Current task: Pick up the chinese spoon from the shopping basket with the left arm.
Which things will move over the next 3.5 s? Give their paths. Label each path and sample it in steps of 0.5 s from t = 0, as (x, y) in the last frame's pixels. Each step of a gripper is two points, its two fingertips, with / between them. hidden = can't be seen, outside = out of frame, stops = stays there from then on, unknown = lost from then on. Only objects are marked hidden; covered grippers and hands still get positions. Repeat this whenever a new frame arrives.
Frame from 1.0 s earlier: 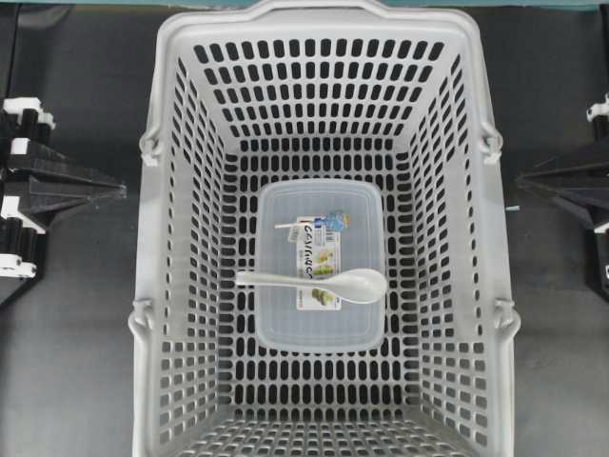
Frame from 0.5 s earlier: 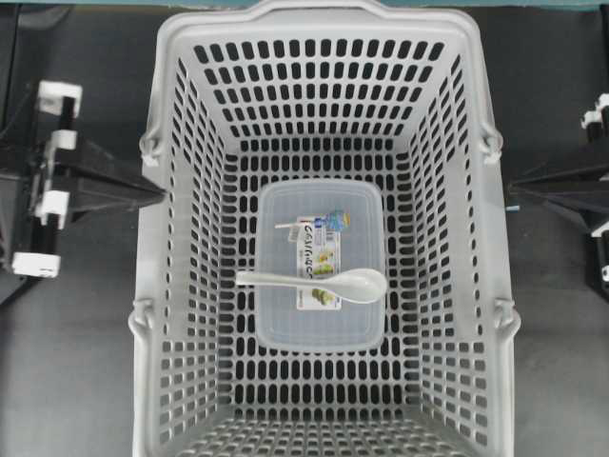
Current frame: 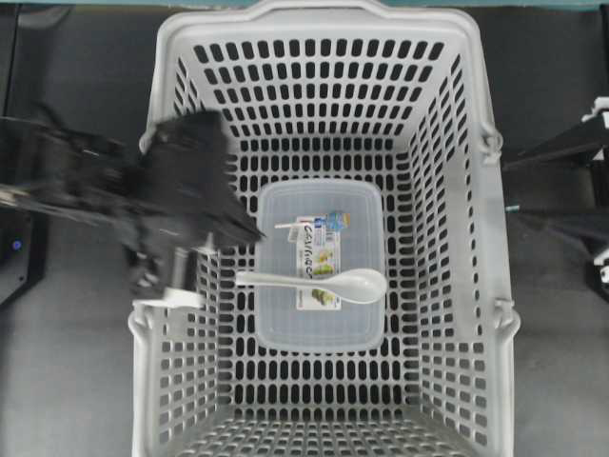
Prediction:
white chinese spoon: (322, 285) (322, 285) hidden hidden (323, 285) (332, 266) (335, 260) (337, 258)
robot's left gripper: (256, 232)/(255, 239) (308, 253)/(305, 273) (314, 261)/(304, 326) (308, 262)/(304, 312) (317, 276)/(316, 291) (321, 250)/(321, 268) (322, 244)/(321, 262) (323, 243)/(323, 261)
robot's right gripper: (516, 222)/(512, 156) (525, 222)/(520, 146) stops

